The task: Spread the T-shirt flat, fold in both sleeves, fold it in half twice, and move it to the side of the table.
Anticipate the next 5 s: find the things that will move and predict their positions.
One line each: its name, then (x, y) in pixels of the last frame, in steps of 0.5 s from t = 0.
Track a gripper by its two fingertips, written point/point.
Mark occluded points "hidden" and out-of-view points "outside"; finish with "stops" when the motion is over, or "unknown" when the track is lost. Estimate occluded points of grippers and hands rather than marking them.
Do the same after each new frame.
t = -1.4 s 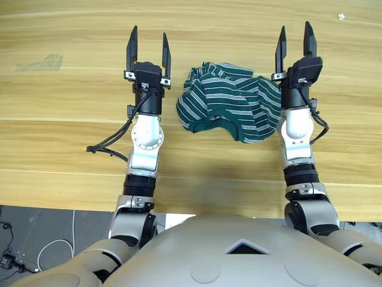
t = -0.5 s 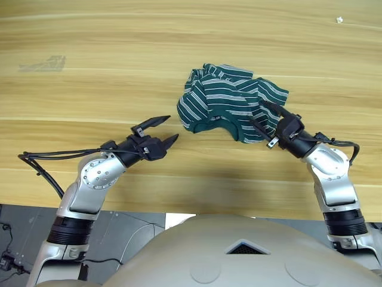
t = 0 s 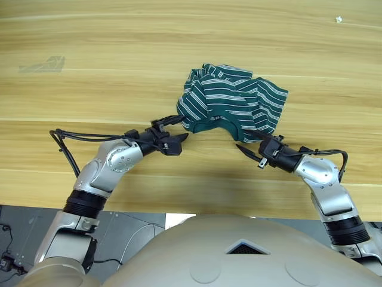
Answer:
green striped T-shirt: (230, 103) (228, 105) (227, 108) (225, 113) (223, 128) (221, 143) (219, 133) (217, 131) (217, 131) (216, 130) (215, 129)
left gripper: (186, 117)/(189, 133) (184, 124)/(186, 135) (182, 131)/(183, 137) (180, 140)/(180, 143) (176, 160)/(176, 165) (171, 179)/(171, 188) (180, 122)/(184, 143) (189, 146)/(197, 168) (194, 165)/(201, 185) stops
right gripper: (236, 144)/(251, 132) (235, 146)/(245, 137) (234, 148)/(240, 142) (235, 153)/(237, 150) (241, 172)/(242, 169) (247, 191)/(247, 188) (257, 140)/(258, 135) (256, 135)/(257, 131) (254, 133)/(255, 128) (250, 129)/(251, 124) (246, 125)/(247, 119)

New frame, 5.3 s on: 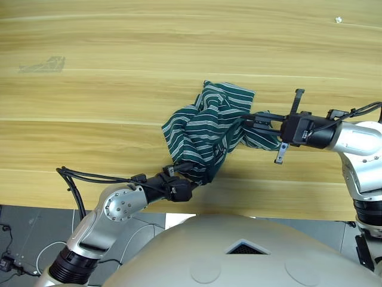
green striped T-shirt: (214, 128) (218, 123) (223, 101) (226, 33) hidden (219, 66) (216, 123) stops
left gripper: (196, 164)/(200, 182) (181, 135)/(183, 145) (168, 112)/(169, 115) outside outside (196, 117)/(196, 120) (185, 175)/(184, 179) (185, 128)/(188, 146) (184, 81)/(193, 112) (190, 72)/(196, 101) (193, 73)/(197, 99)
right gripper: (244, 122)/(245, 117) (251, 114)/(252, 110) (258, 108)/(258, 105) outside outside (254, 105)/(255, 102) (255, 175)/(256, 172) (264, 116)/(271, 109) (273, 57)/(285, 46) (270, 56)/(283, 47) (262, 68)/(273, 61)

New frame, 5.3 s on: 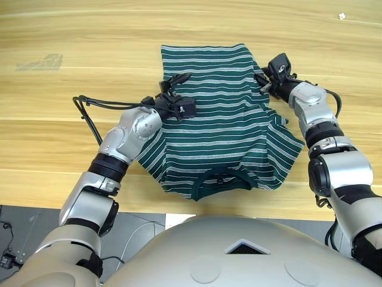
green striped T-shirt: (217, 126) (219, 122) (218, 129) (217, 136) (218, 141) (218, 146) (218, 146) (218, 145) (219, 143) stops
left gripper: (192, 74)/(195, 100) (192, 74)/(196, 102) (194, 76)/(198, 103) (194, 80)/(199, 106) (187, 88)/(192, 113) (180, 96)/(185, 121) (181, 98)/(184, 122) (182, 96)/(184, 120) (183, 93)/(186, 117) stops
right gripper: (255, 75)/(263, 68) (261, 49)/(264, 46) (244, 77)/(249, 70) (232, 102)/(239, 90) (241, 110)/(247, 96) (249, 119)/(254, 102) (254, 106)/(264, 87) (260, 79)/(274, 60) (252, 86)/(260, 68) (254, 79)/(259, 67) (258, 73)/(260, 69)

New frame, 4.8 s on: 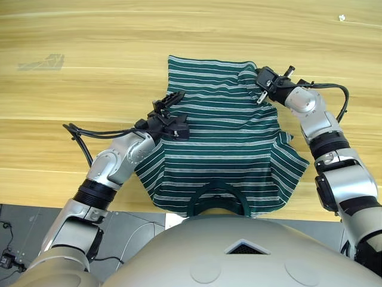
green striped T-shirt: (219, 142) (221, 141) (222, 140) (222, 139) (221, 137) (220, 136) (218, 135) stops
left gripper: (185, 92)/(187, 116) (185, 92)/(187, 115) (185, 88)/(188, 111) (185, 71)/(190, 91) (185, 53)/(191, 70) (156, 48)/(173, 63) (107, 53)/(140, 65) (59, 57)/(107, 66) (87, 139)/(122, 136) (119, 160)/(143, 158) (127, 157)/(139, 157)
right gripper: (255, 73)/(257, 69) (262, 73)/(264, 70) (268, 70)/(270, 66) (266, 57)/(272, 49) (264, 43)/(273, 32) (279, 30)/(293, 20) (303, 18)/(324, 12) (328, 5)/(355, 3) outside outside outside

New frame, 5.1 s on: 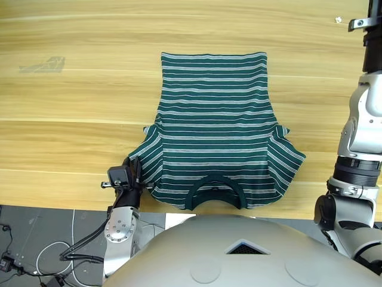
left gripper: (128, 157)/(137, 157) (133, 149)/(136, 149) (180, 150)/(182, 151) (190, 160)/(199, 166) (134, 128)/(148, 131) (105, 114)/(121, 114) (112, 122)/(126, 121) (115, 124)/(129, 124) (119, 124)/(132, 124) (122, 125)/(136, 124) (125, 125)/(139, 125)
right gripper: outside (356, 0)/(381, 0) (353, 0)/(380, 0) (349, 0)/(373, 0) (330, 80)/(343, 77) (314, 136)/(320, 131) (303, 155)/(306, 149) (296, 160)/(298, 156) (292, 159)/(293, 157) (293, 161)/(298, 152) (296, 163)/(305, 146)

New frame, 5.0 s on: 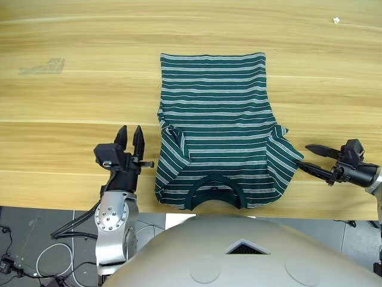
green striped T-shirt: (221, 134) (221, 134) (221, 134) (220, 133) (216, 132) (215, 132) (215, 132) (215, 132) (215, 132) (215, 132) (211, 138)
left gripper: (125, 125)/(139, 125) (131, 127)/(145, 128) (136, 128)/(149, 128) (141, 127)/(154, 127) (143, 129)/(156, 129) (144, 129)/(157, 130) (120, 123)/(131, 132) (157, 182)/(158, 190) (163, 185)/(163, 193) (162, 187)/(162, 192) (151, 191)/(151, 194)
right gripper: (296, 163)/(305, 146) (295, 160)/(302, 148) (296, 158)/(300, 152) (297, 145)/(298, 142) (265, 162)/(266, 160) (258, 172)/(259, 163) (286, 133)/(291, 125) (285, 155)/(284, 166) (270, 174)/(270, 181) (263, 176)/(263, 179) (268, 170)/(269, 172)

